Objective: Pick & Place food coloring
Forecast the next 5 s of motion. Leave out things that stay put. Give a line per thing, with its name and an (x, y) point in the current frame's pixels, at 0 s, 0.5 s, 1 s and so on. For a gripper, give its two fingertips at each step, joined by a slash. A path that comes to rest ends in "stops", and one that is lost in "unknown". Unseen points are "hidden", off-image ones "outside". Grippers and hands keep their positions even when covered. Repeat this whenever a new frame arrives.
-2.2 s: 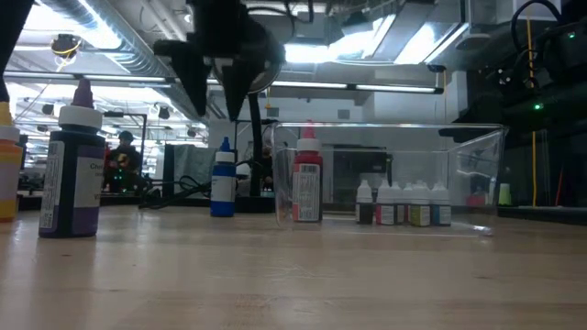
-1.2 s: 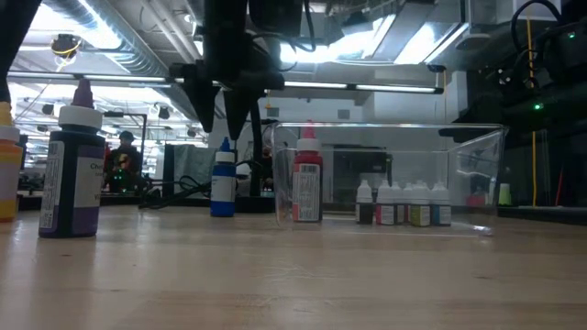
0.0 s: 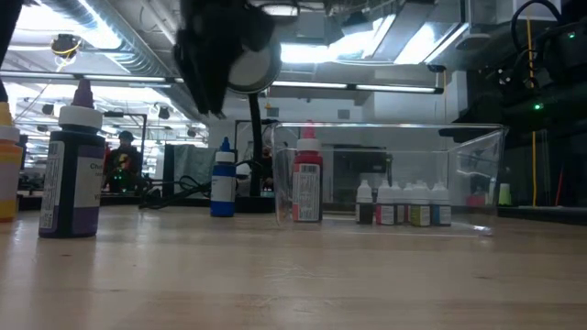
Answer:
blue food coloring bottle: (223, 180) (223, 180) (223, 180) (223, 180) (223, 180) (223, 180) (223, 180) (223, 180) (219, 144) (223, 96) (263, 49)
robot's left gripper: (206, 115)/(218, 115) (168, 119)/(161, 112) (195, 142)/(198, 140) (197, 154)/(207, 153) (203, 153)/(218, 149) (217, 158)/(233, 155) (219, 163)/(234, 160) (222, 163)/(230, 161) (224, 152)/(230, 148) (218, 68)/(223, 62) (259, 26)/(269, 18)

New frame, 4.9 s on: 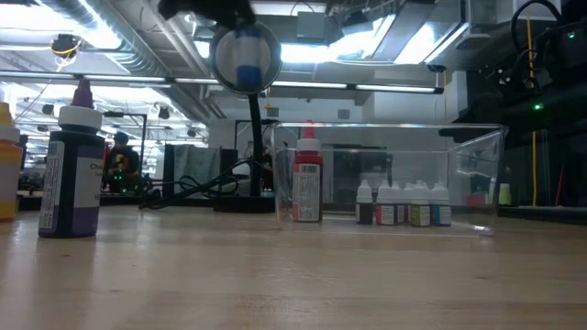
blue food coloring bottle: (248, 50) (317, 61) (349, 95) (347, 119) (352, 136) (354, 152) (353, 169) (350, 180) (346, 179) stops
robot's left gripper: (246, 30)/(255, 22) (320, 30)/(333, 21) (337, 86)/(351, 81) (343, 91)/(356, 89) (362, 101)/(371, 99) (362, 132)/(371, 131) (361, 141)/(371, 141) (359, 153)/(370, 153) (355, 149)/(372, 148) (346, 106)/(371, 97) (277, 42)/(302, 6)

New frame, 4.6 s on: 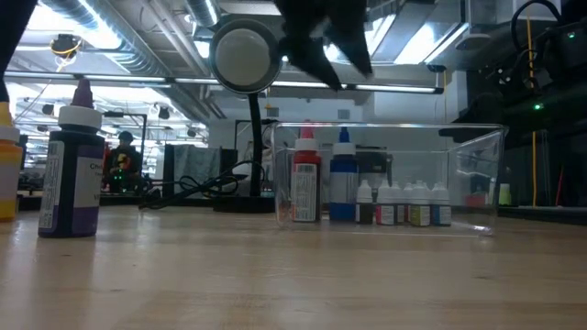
purple food coloring bottle: (73, 163) (73, 163) (73, 163) (73, 163) (73, 163) (73, 163) (71, 163) (135, 120) (222, 88) (307, 60) (340, 92)
robot's left gripper: (343, 88)/(371, 74) (245, 39)/(270, 3) (150, 58)/(175, 40) (112, 87)/(125, 79) (89, 135)/(99, 133) (86, 133)/(98, 131) (80, 131)/(84, 129) (142, 95)/(145, 87) (241, 29)/(247, 12) (299, 43)/(304, 32) (336, 73)/(341, 67)

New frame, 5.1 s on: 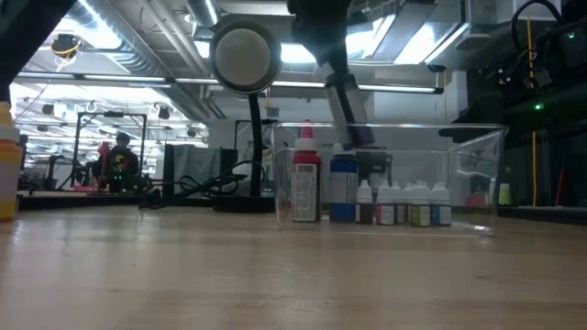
purple food coloring bottle: (346, 98) (347, 126) (346, 158) (344, 172) stops
robot's left gripper: (338, 79)/(343, 74) (338, 103)/(341, 100) (345, 135)/(348, 133) (341, 141)/(344, 139) (340, 136)/(345, 132) (320, 73)/(336, 57) (264, 38)/(279, 17) (153, 79)/(165, 64) (50, 98)/(61, 89) outside/(11, 123) outside/(6, 141)

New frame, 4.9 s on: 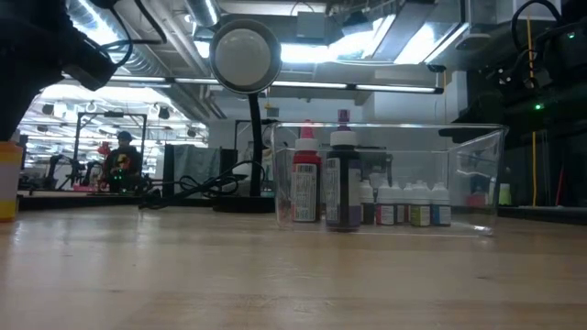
yellow food coloring bottle: (4, 167) (4, 167) (4, 165) (20, 150) (110, 123) (203, 93) (244, 69) (268, 60) (279, 85) (288, 119) (296, 152)
robot's left gripper: outside (0, 143)/(8, 142) (0, 143)/(5, 142) (24, 126)/(26, 124) (117, 105)/(115, 99) (208, 77)/(208, 70) (246, 52)/(250, 42) (260, 45)/(264, 35) (290, 58)/(296, 49) (295, 102)/(301, 96) (299, 132)/(304, 129)

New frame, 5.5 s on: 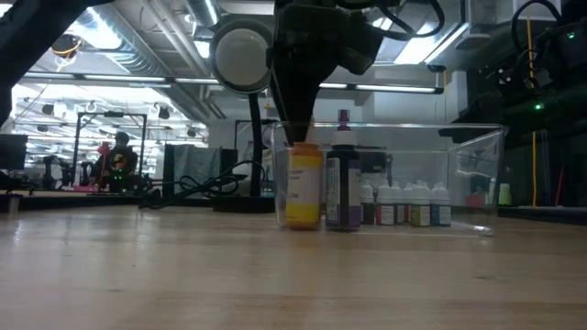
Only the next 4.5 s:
robot's left gripper: (296, 145)/(301, 142) (295, 122)/(302, 113) (293, 101)/(305, 65) (307, 76)/(313, 50) (224, 85)/(218, 63) (173, 111)/(169, 103) (159, 124)/(168, 124) (149, 138)/(163, 134) (152, 132)/(160, 124) (149, 113)/(159, 111)

